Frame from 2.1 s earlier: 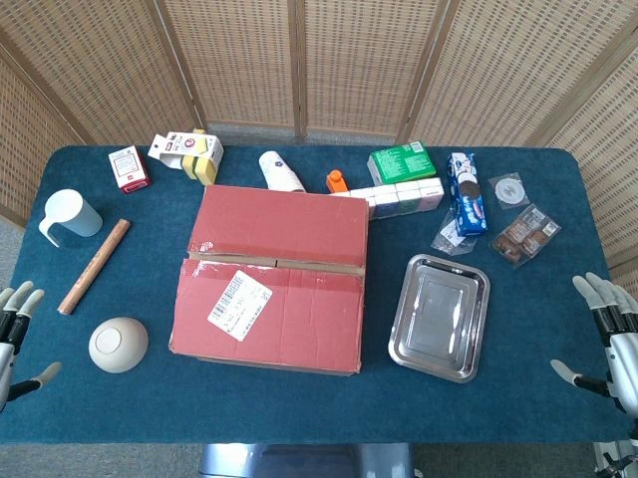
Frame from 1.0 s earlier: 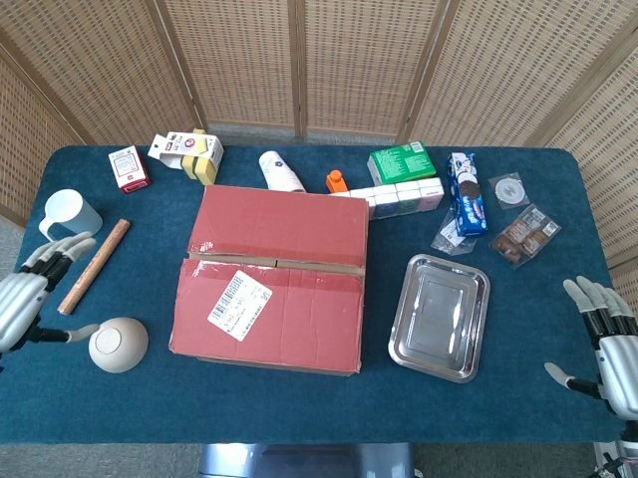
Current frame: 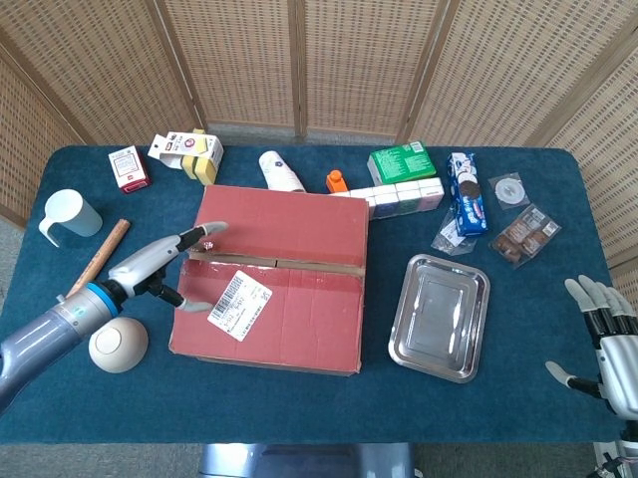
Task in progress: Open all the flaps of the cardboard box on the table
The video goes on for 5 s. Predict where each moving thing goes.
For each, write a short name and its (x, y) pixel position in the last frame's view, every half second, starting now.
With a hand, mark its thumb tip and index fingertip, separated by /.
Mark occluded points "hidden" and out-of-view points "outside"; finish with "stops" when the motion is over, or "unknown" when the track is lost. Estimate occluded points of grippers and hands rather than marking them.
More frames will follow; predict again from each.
red cardboard box: (274, 282) (274, 282) (275, 285) (275, 285) (275, 288) (275, 292) stops
left robot hand: (212, 307)/(227, 225) (221, 319)/(237, 247) (195, 339)/(227, 295) (176, 370)/(222, 323) (173, 403)/(216, 358) (167, 435)/(201, 396) (161, 375)/(172, 310) (75, 351)/(62, 273) (45, 362)/(23, 289) stops
right robot hand: (546, 362)/(566, 280) (547, 363)/(567, 280) (545, 365)/(563, 282) (545, 366)/(562, 284) (545, 367)/(561, 286) (545, 368)/(561, 287) (543, 368)/(559, 287) (526, 366)/(537, 285) (480, 332)/(485, 248) (403, 320)/(391, 239) (357, 287)/(340, 209)

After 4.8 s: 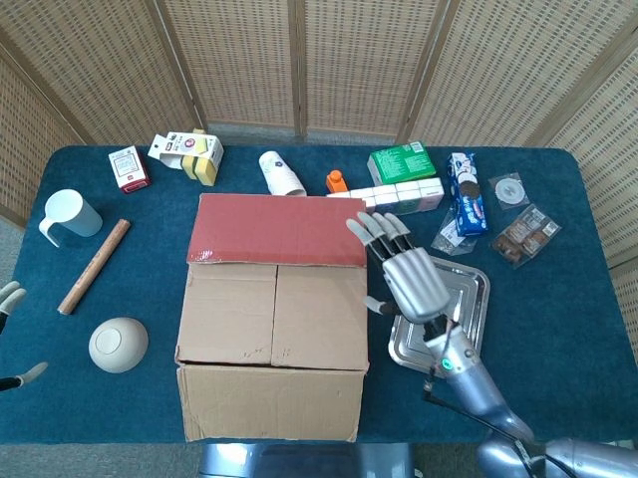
left robot hand: (47, 363)/(26, 291) (43, 363)/(20, 291) (41, 363)/(17, 291) (36, 363)/(8, 291) (39, 363)/(13, 290) (59, 339)/(45, 264) (124, 305)/(130, 229) (205, 293)/(228, 222) (255, 297)/(291, 236) (269, 299)/(306, 241) (289, 290)/(327, 226)
right robot hand: (365, 300)/(348, 221) (346, 267)/(329, 190) (342, 219)/(336, 137) (365, 163)/(362, 76) (377, 159)/(371, 76) (414, 185)/(415, 101) (481, 236)/(494, 155) (542, 297)/(568, 219) (571, 318)/(616, 242) (578, 321)/(627, 243) (577, 322)/(629, 245)

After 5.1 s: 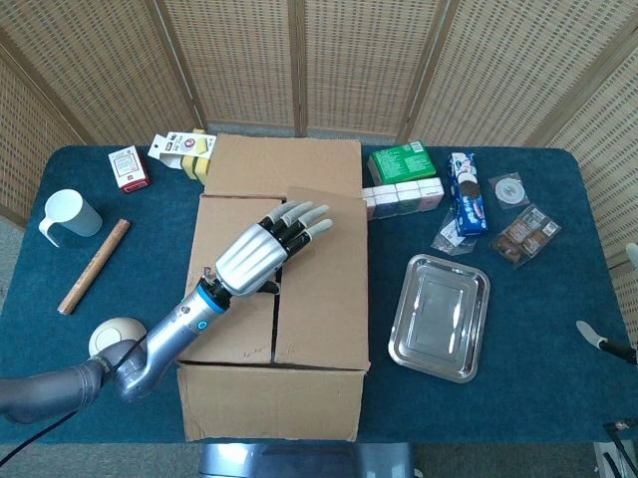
red cardboard box: (277, 288) (278, 288) (286, 288) (284, 288) (284, 288) (284, 288) (284, 288) (284, 288) (275, 286) (265, 284) (260, 284)
left robot hand: (293, 288)/(332, 222) (344, 261)/(387, 193) (405, 262)/(449, 191) (370, 269)/(411, 212) (330, 284)/(363, 248) (312, 296)/(340, 269) (298, 300)/(323, 279) (280, 297)/(306, 277) (265, 294)/(287, 274) (235, 282)/(239, 263) (173, 273)/(163, 256)
right robot hand: (577, 323)/(629, 245) (578, 323)/(630, 246) (578, 323)/(630, 245) (573, 325)/(622, 247) (567, 328)/(614, 248) (566, 328)/(615, 248) (567, 327)/(619, 247) (569, 327)/(622, 248) (567, 329)/(620, 249) (562, 332)/(613, 251) (556, 335)/(605, 254)

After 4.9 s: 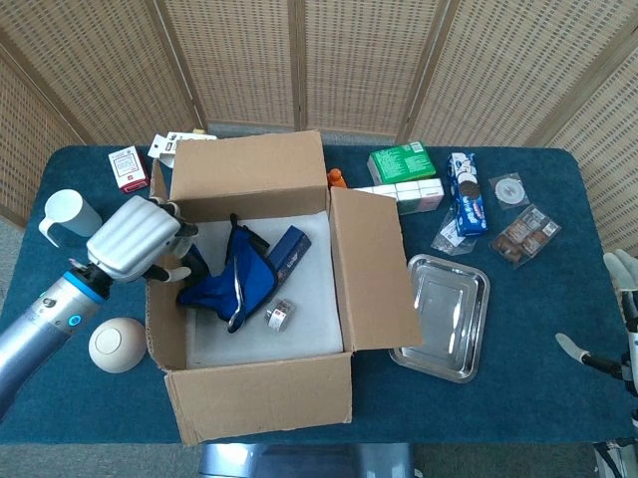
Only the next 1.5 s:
left robot hand: (189, 271)/(181, 254) (106, 280)/(90, 262) (79, 299)/(74, 273) (54, 324)/(37, 258)
right robot hand: (556, 335)/(606, 254) (553, 335)/(600, 255) (548, 337)/(591, 257) (551, 339)/(581, 260)

